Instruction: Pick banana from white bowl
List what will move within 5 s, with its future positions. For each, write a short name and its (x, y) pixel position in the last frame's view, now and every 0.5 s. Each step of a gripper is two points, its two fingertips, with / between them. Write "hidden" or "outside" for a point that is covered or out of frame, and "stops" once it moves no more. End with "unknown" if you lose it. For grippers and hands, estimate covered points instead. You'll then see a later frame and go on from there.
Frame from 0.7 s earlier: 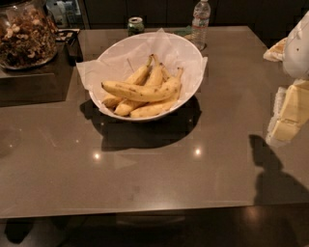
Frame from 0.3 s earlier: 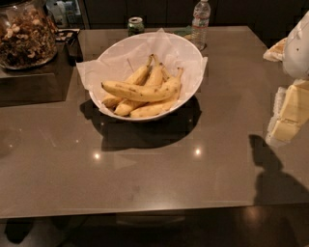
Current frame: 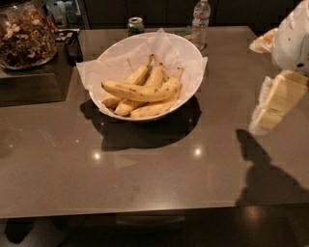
white robot gripper with padded fingers: (255, 131)/(251, 47) (233, 114)/(230, 33) (212, 106)/(212, 30) (193, 103)/(195, 31) (177, 101)/(179, 32) (166, 101)/(167, 35) (157, 101)/(160, 43) (149, 100)/(152, 52) (147, 103)/(149, 60) (146, 110)/(148, 69) (144, 108)/(146, 76)

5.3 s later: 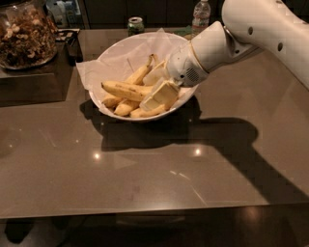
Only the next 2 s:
yellow spotted banana: (143, 91) (143, 92) (146, 90) (151, 85) (156, 76)
white robot gripper with padded fingers: (143, 107)/(144, 81) (143, 102)/(144, 85) (147, 99)/(148, 82) (152, 94)/(155, 77) (161, 88)/(162, 67)

